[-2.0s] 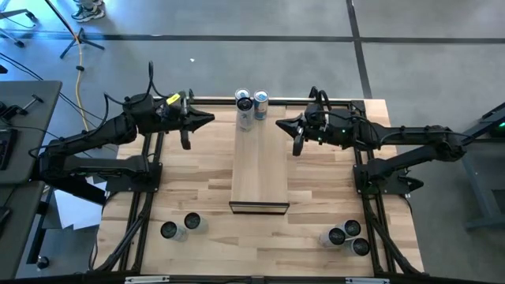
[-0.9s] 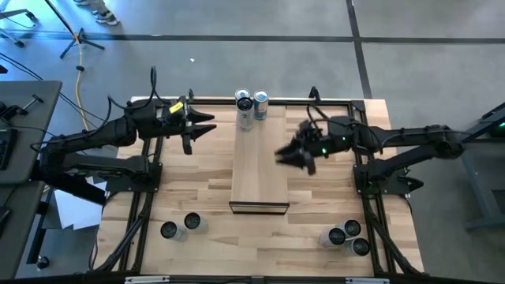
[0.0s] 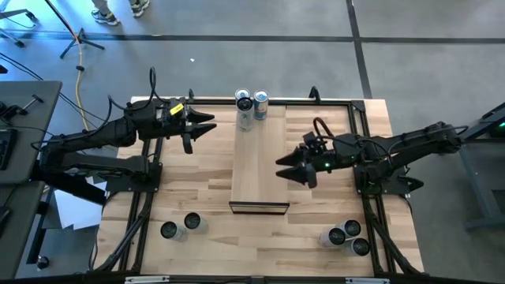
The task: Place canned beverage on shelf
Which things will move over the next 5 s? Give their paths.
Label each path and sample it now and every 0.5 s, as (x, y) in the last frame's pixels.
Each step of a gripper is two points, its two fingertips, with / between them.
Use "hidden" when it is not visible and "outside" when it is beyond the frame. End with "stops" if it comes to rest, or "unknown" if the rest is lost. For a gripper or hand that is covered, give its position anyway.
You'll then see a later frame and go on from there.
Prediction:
robot's right gripper: (277, 173)/(276, 163) (277, 172)/(277, 161) (277, 172)/(276, 160) (284, 169)/(275, 157) (290, 193)/(279, 169) (313, 214)/(321, 192) (327, 229)/(335, 206) (334, 247)/(341, 224) (332, 245)/(338, 223) (331, 248)/(336, 225) (332, 247)/(335, 229)

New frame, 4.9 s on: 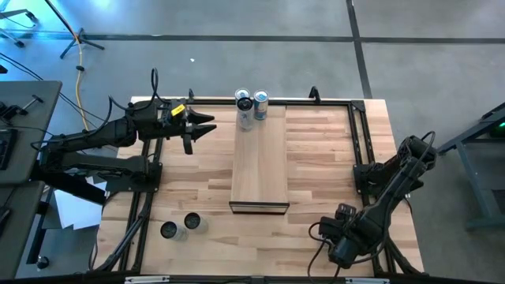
white beverage can with black lid: hidden hidden hidden (307, 197) (302, 188) (282, 158) (272, 132) (270, 124) (269, 120) (267, 118) (265, 118)
robot's right gripper: (331, 247)/(335, 227) (329, 249)/(331, 234) (319, 232)/(319, 216) (318, 199)/(319, 184) (312, 193)/(313, 178) (289, 158)/(295, 146) (273, 134)/(283, 125) (279, 122)/(287, 113) (270, 124)/(278, 115) (270, 123)/(279, 114) (266, 122)/(276, 112)

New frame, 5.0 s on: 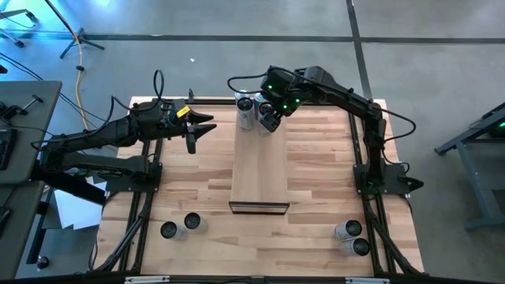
robot's right gripper: (266, 122)/(276, 112) (266, 122)/(276, 112) (275, 127)/(281, 113) (283, 119)/(290, 104) (299, 141)/(304, 129) (279, 133)/(282, 118) (277, 125)/(280, 110) (268, 125)/(270, 110) stops

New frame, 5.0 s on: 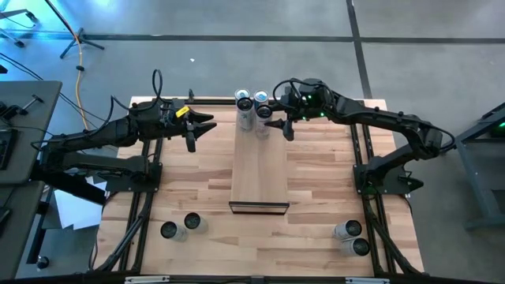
robot's left gripper: (214, 118)/(216, 124) (214, 118)/(216, 123) (214, 118)/(216, 124) (214, 118)/(216, 124) (214, 118)/(216, 124) (214, 118)/(216, 124) (214, 117)/(216, 123) (226, 120)/(227, 121) (228, 114)/(228, 114) (230, 114)/(230, 114) (234, 115)/(234, 115)
robot's right gripper: (265, 123)/(266, 112) (265, 122)/(268, 110) (264, 121)/(269, 111) (259, 119)/(267, 111) (263, 115)/(272, 107) (259, 113)/(268, 106) stops

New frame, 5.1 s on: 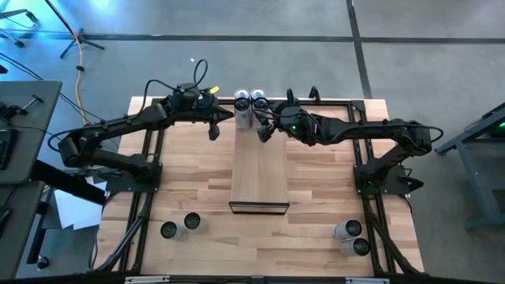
robot's left gripper: (234, 115)/(234, 115) (234, 115)/(234, 115) (234, 115)/(234, 115) (234, 115)/(234, 115) (232, 113)/(232, 113) (229, 113)/(229, 113) (223, 113)/(223, 113) (216, 118)/(216, 118) (220, 133)/(220, 133) (217, 148)/(217, 148) (214, 148)/(214, 148)
robot's right gripper: (257, 115)/(267, 107) (257, 116)/(266, 108) (256, 117)/(265, 108) (255, 119)/(266, 107) (254, 119)/(268, 106) (255, 119)/(270, 104) (257, 122)/(271, 107) (273, 134)/(285, 116) (299, 150)/(309, 134) (300, 148)/(307, 130) (300, 146)/(308, 129)

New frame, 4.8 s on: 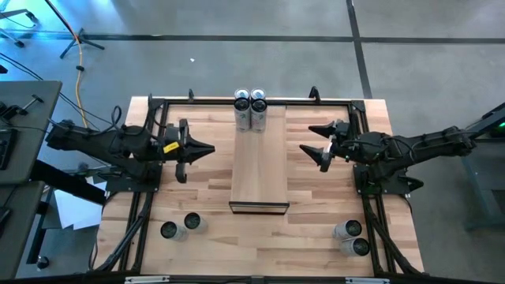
robot's left gripper: (215, 149)/(215, 149) (214, 148)/(214, 149) (217, 150)/(217, 150) (220, 149)/(220, 150) (215, 139)/(213, 152) (220, 140)/(214, 162) (213, 143)/(205, 165) (215, 144)/(206, 166) (216, 139)/(208, 166) (218, 143)/(209, 168) (215, 138)/(204, 164)

